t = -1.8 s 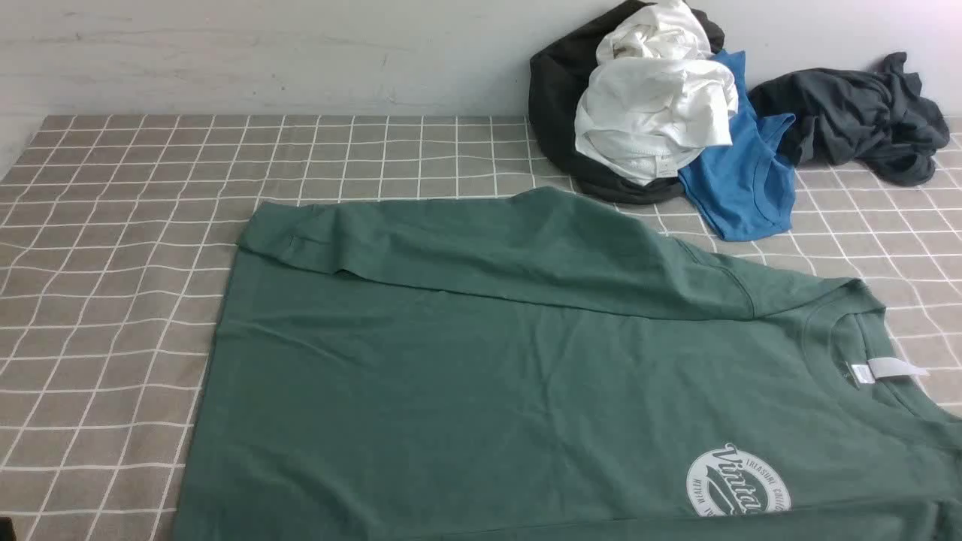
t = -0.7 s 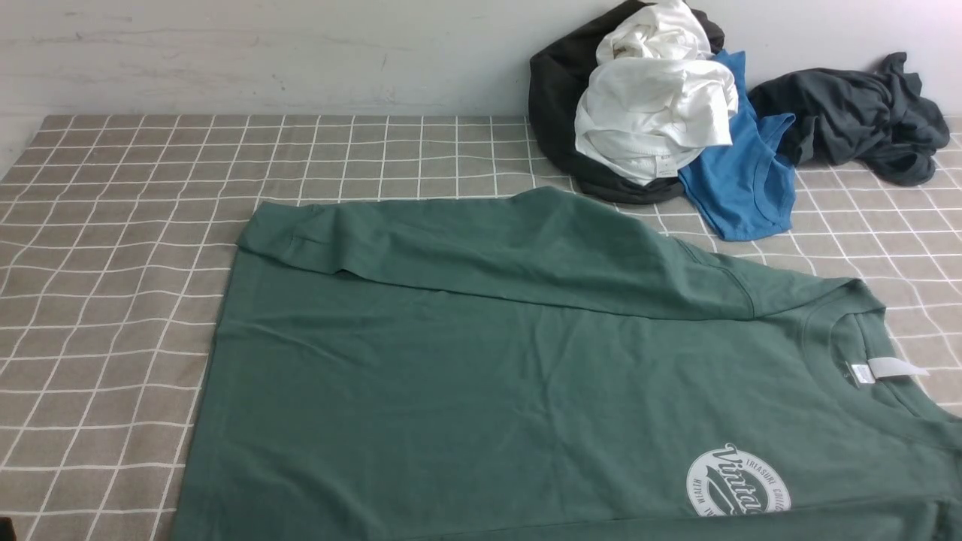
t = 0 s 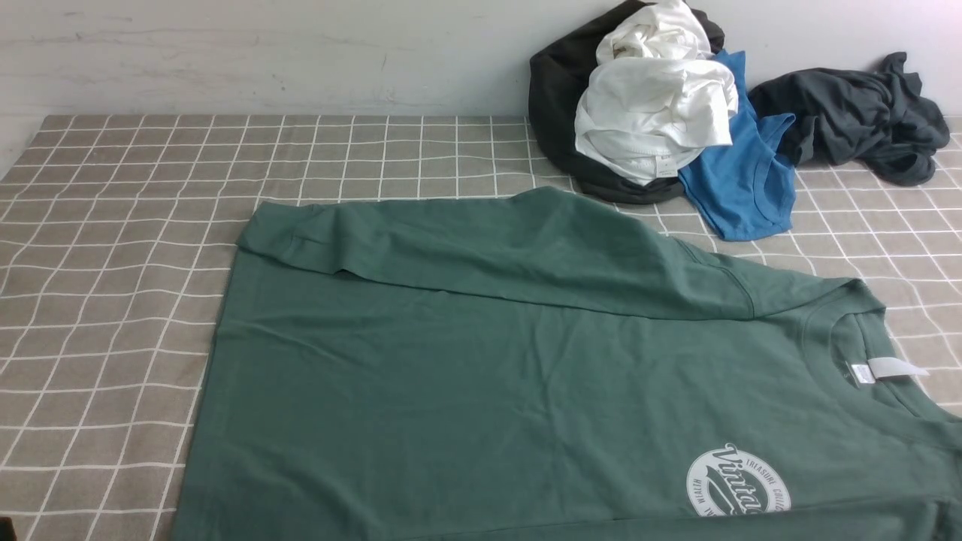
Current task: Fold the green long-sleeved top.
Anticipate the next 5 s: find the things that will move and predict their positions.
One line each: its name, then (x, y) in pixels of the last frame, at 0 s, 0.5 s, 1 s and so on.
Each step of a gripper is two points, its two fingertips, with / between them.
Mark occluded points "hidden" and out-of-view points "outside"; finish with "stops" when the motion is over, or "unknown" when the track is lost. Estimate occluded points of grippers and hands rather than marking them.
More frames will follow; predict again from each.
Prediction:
robot's left gripper: outside (102, 512)/(103, 511) (83, 473)/(84, 473) (113, 516)/(117, 518) outside outside outside (247, 429)/(251, 431) (280, 325)/(284, 328) (255, 239)/(303, 257) (221, 223)/(269, 231)
robot's right gripper: outside outside outside outside outside (858, 532)/(858, 532) (858, 529)/(858, 529) (855, 518)/(855, 518) (866, 516)/(866, 516) (858, 442)/(858, 442) (797, 374)/(797, 374)

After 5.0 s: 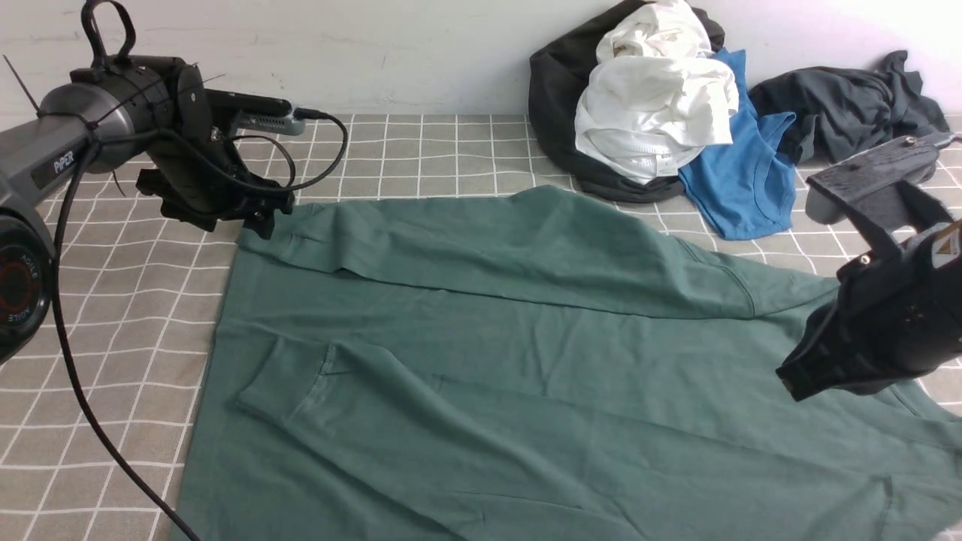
robot's left gripper: (221, 223)/(269, 231) (252, 234)/(276, 235) (253, 211)/(257, 212) (240, 231)/(268, 234) (251, 233)/(256, 233) (261, 206)/(263, 206) (200, 377)/(203, 377) (167, 492)/(210, 494) outside outside outside
robot's right gripper: (797, 374)/(797, 374) (787, 377)/(787, 377) (786, 377)/(786, 377) (786, 376)/(786, 376) (784, 370)/(784, 370) (804, 364)/(804, 364) (806, 388)/(806, 388) (768, 516)/(768, 515) outside outside outside

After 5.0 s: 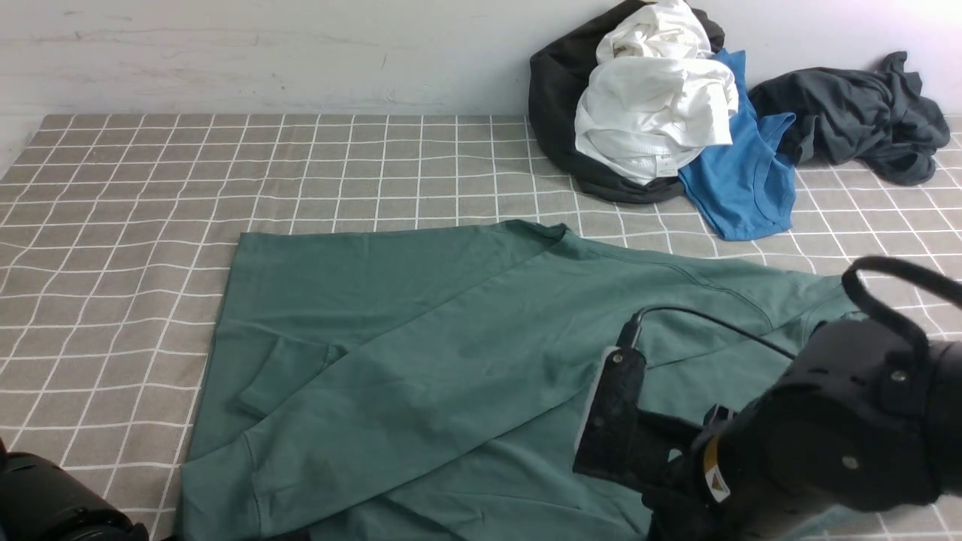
green long-sleeved top: (537, 392) (534, 388) (534, 373) (535, 358) (535, 343) (536, 334) (537, 325) (538, 316) (536, 316) (535, 316) (588, 307)
robot's left gripper: outside outside outside outside (222, 284)/(223, 286) (244, 224)/(246, 226) (221, 203)/(239, 219) (257, 219)/(278, 229) (379, 252)/(379, 252) (379, 252)/(379, 252) (318, 169)/(318, 169)
robot's right gripper: outside (649, 517)/(651, 510) (671, 496)/(674, 489) (691, 474)/(694, 467) (658, 251)/(661, 245) (609, 195)/(612, 191) (597, 195)/(626, 171) (815, 174)/(869, 160) (868, 312)/(924, 308) (840, 343)/(882, 341) (934, 269)/(943, 266)

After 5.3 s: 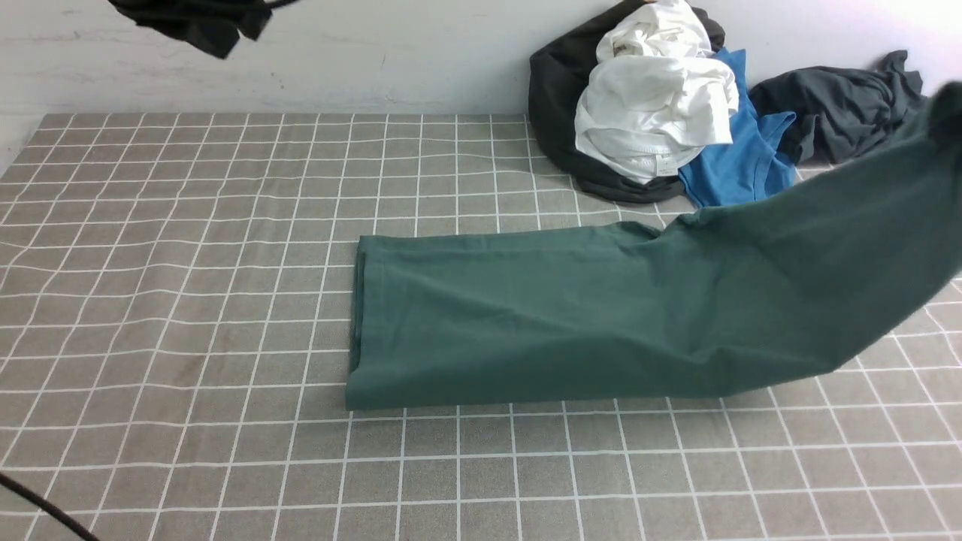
green long-sleeved top: (669, 293) (598, 305) (527, 318) (513, 320) stops
robot's left gripper: (223, 41)/(223, 41) outside outside outside outside outside outside stops
robot's right gripper: outside (456, 228)/(463, 224) (349, 266)/(391, 242) (403, 331)/(437, 310) (416, 274)/(444, 256) (567, 248)/(585, 230) (854, 188)/(859, 183) (906, 301)/(911, 296) (907, 349)/(907, 349) outside outside

